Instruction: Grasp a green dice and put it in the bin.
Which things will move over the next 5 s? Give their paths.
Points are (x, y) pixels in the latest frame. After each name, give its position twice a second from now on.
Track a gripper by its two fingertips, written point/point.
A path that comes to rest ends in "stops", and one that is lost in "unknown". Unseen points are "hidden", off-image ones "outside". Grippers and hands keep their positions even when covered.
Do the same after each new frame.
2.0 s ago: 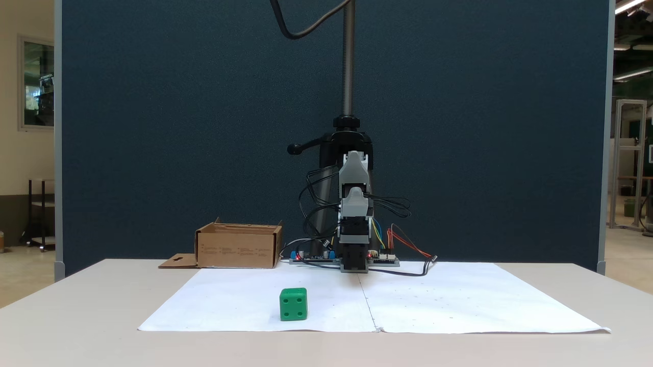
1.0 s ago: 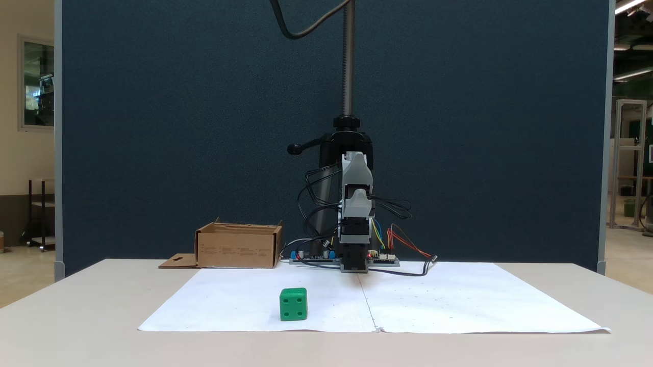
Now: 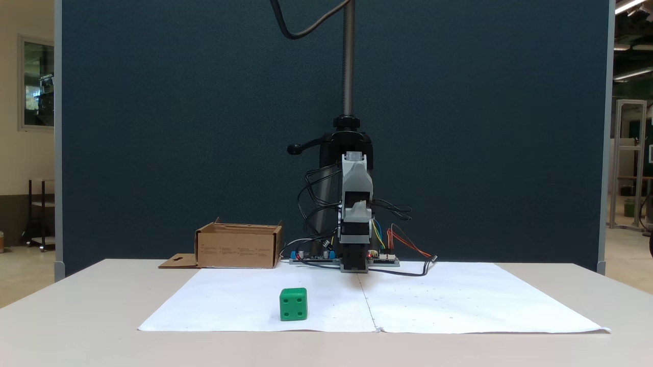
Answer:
gripper: (361, 152)/(362, 180) (367, 147)/(368, 182) (373, 130)/(372, 165) (375, 146)/(372, 174) (367, 187)/(365, 201) (340, 177)/(344, 194) (321, 198)/(325, 211) (305, 226)/(311, 234) (299, 243)/(303, 249) (286, 240)/(292, 249) (287, 265)/(292, 269)

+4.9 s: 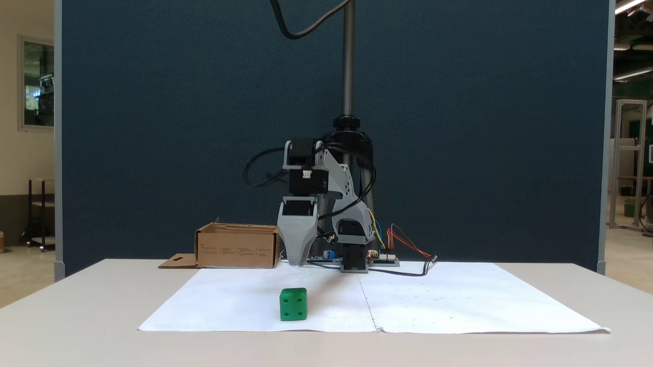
green dice: (294, 304) (294, 304) (294, 304) (294, 304) (294, 304) (294, 304) (294, 304) (294, 304) (292, 305) (289, 304) (300, 248)
gripper: (287, 259)/(292, 265) (287, 281)/(292, 281) (282, 282)/(288, 283) (278, 285)/(285, 285) (281, 295)/(287, 294) (280, 317)/(287, 312) (281, 322)/(287, 316) (280, 326)/(286, 320) (279, 326)/(283, 323) (271, 324)/(275, 323) (277, 253)/(285, 255)

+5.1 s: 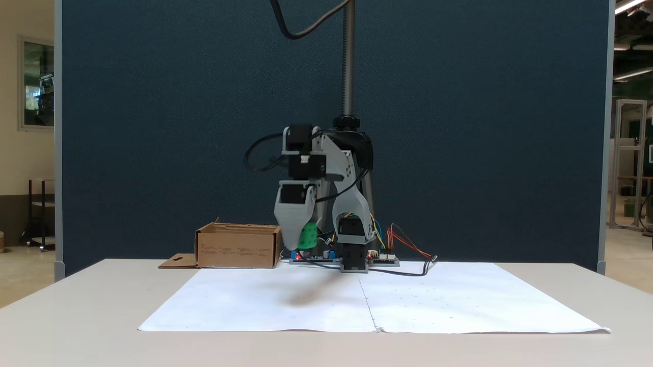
green dice: (303, 234) (266, 200) (243, 186) (242, 185) hidden hidden hidden hidden hidden hidden hidden
gripper: (286, 248)/(295, 249) (233, 194)/(247, 202) (205, 180)/(218, 188) (208, 189)/(221, 195) (211, 208)/(223, 212) (199, 203)/(224, 213) (196, 203)/(221, 213) (194, 150)/(220, 172) (287, 116)/(301, 148) (367, 221)/(367, 240) (363, 262)/(364, 280)

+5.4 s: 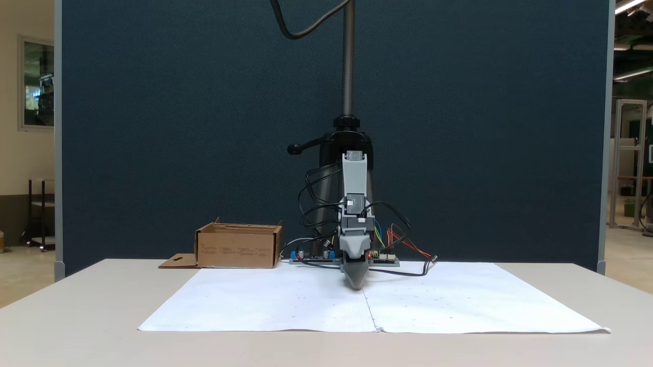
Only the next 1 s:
gripper: (361, 240)/(362, 267) (363, 188)/(366, 220) (361, 151)/(365, 178)

